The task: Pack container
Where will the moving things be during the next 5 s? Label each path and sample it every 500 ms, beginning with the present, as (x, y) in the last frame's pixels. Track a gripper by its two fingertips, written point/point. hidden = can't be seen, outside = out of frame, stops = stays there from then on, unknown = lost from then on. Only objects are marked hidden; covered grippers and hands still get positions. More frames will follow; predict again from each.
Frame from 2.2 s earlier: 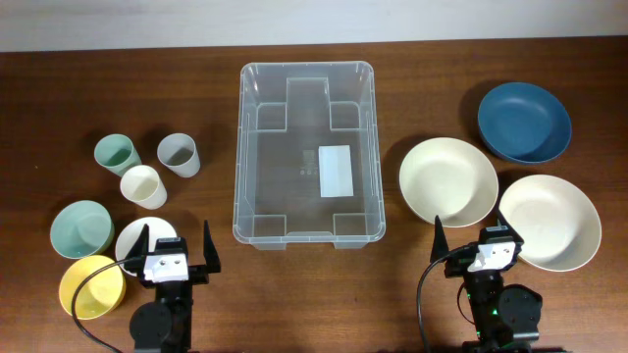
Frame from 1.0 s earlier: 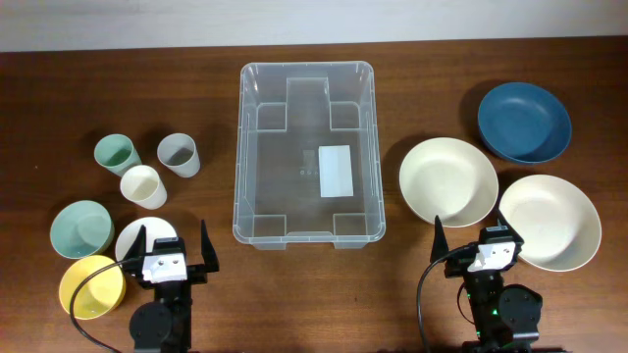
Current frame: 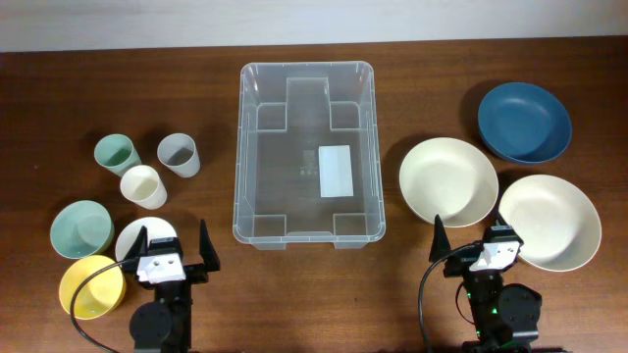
large cream bowl: (549, 223) (549, 223) (549, 223) (549, 223) (549, 223) (549, 223) (547, 221) (545, 216) (539, 211) (541, 189) (497, 136)
large cream bowl: (448, 182) (448, 182) (448, 182) (448, 182) (448, 182) (448, 182) (448, 182) (447, 182) (441, 180) (436, 178) (436, 178)
robot's left gripper: (146, 227)/(202, 221) (137, 218)/(195, 210) (145, 188)/(203, 184) (152, 175)/(209, 172) (149, 164)/(207, 161) stops
robot's right gripper: (438, 216)/(490, 213) (445, 198)/(498, 197) (491, 154)/(546, 167) (609, 185)/outside (576, 229)/(593, 273) (564, 236)/(577, 279) (557, 230)/(568, 268) (552, 240)/(557, 256) (553, 250)/(553, 250) (556, 248)/(556, 248) (544, 145)/(544, 145)

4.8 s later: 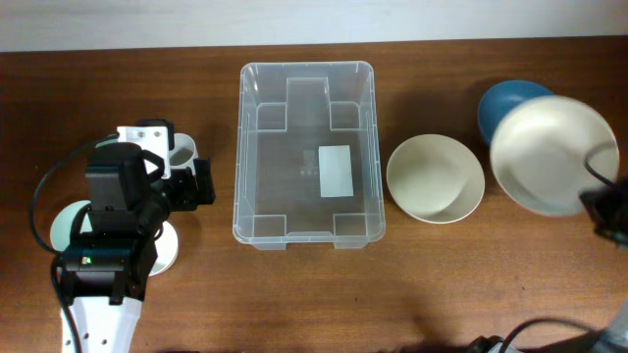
large cream bowl: (553, 155) (414, 108) (333, 101) (307, 123) (303, 137) stops
large dark blue bowl: (524, 121) (524, 121) (524, 121) (524, 121) (524, 121) (524, 121) (524, 121) (524, 121) (524, 121) (522, 121) (512, 118)
robot's left gripper: (149, 163)/(207, 161) (116, 176)/(173, 160) (101, 178)/(153, 155) stops
robot's right gripper: (582, 192)/(582, 192) (457, 106)/(457, 106) (373, 81)/(373, 81) (341, 107)/(342, 107) (344, 101)/(356, 98) (535, 21)/(577, 43) (565, 113)/(592, 146) (538, 138)/(561, 168) (531, 147)/(549, 171) (532, 157)/(537, 163) (530, 157)/(530, 157)

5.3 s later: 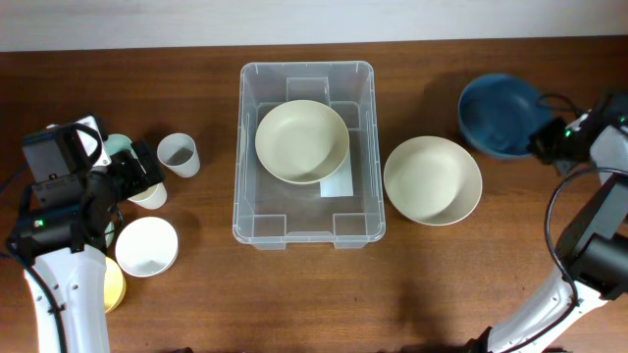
large dark blue bowl: (505, 116) (427, 71) (329, 95) (306, 122) (310, 135) stops
robot's right gripper: (532, 142)/(532, 142) (484, 52)/(484, 52) (349, 92)/(349, 92) (337, 103)/(351, 100) (464, 50)/(492, 57) (558, 121)/(585, 145) (494, 184)/(537, 213) (464, 184)/(499, 209) (458, 191)/(477, 204) (466, 196)/(469, 199) (468, 197)/(468, 197)

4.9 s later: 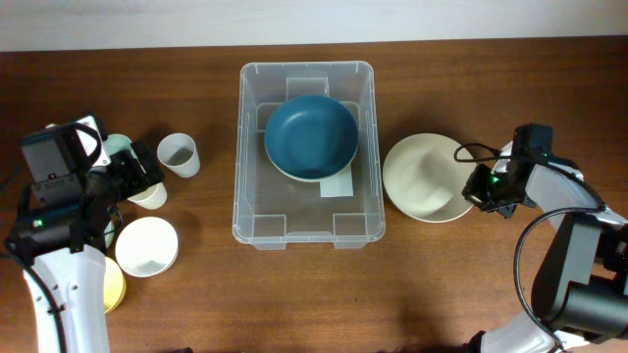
large cream bowl: (431, 177) (447, 148) (422, 76) (332, 102) (317, 121) (311, 134) stops
robot's left gripper: (101, 177)/(153, 154) (101, 177)/(153, 155) (101, 177)/(153, 155) (101, 178)/(153, 155) (101, 178)/(153, 155) (101, 178)/(153, 155) (127, 164)/(181, 152) (138, 130)/(193, 122) (149, 123)/(200, 115) (170, 144)/(215, 137) (187, 150)/(230, 144)
robot's right gripper: (468, 198)/(468, 198) (484, 170)/(484, 170) (467, 88)/(467, 88) (378, 94)/(379, 94) (354, 113)/(357, 113) (365, 82)/(391, 77) (496, 67)/(555, 87) (481, 180)/(542, 199) (464, 200)/(520, 216) stops

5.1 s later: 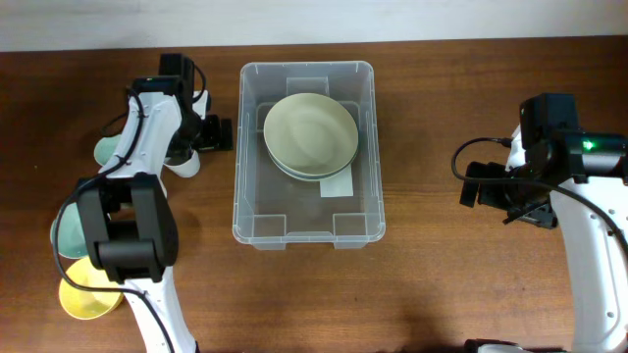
grey cup: (179, 155) (181, 155) (183, 156) hidden hidden hidden (338, 200) (339, 213) stops
robot's left gripper: (188, 153)/(231, 147) (202, 152)/(214, 151) (202, 154)/(203, 154) (200, 120)/(201, 120) (298, 138)/(299, 139) (336, 166)/(337, 166) (360, 200)/(361, 200) (359, 210)/(360, 209) (354, 211)/(364, 211) (342, 183)/(365, 184) (196, 112)/(218, 103)
robot's right gripper: (464, 198)/(519, 214) (464, 198)/(519, 214) (464, 199)/(519, 215) (496, 194)/(549, 217) (507, 195)/(559, 222) stops

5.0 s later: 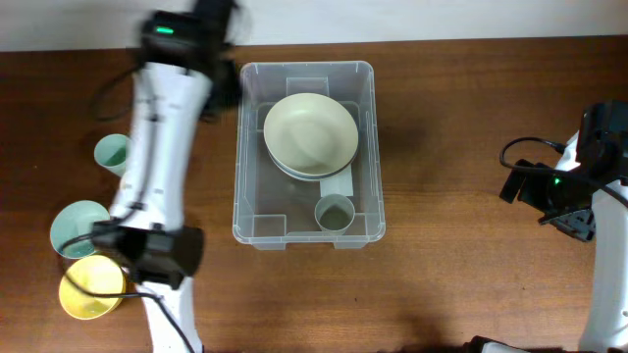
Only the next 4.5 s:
cream cup: hidden hidden (143, 187) (143, 187) (153, 186) (165, 188) (186, 153) (216, 140) (238, 145) hidden
robot's left gripper: (196, 112)/(218, 103) (152, 140)/(175, 129) (105, 209)/(142, 183) (129, 184)/(163, 167) (154, 189)/(173, 180) (187, 184)/(187, 184) (210, 144)/(211, 143) (234, 137)/(235, 137) (299, 149)/(300, 149) (356, 192)/(357, 192)

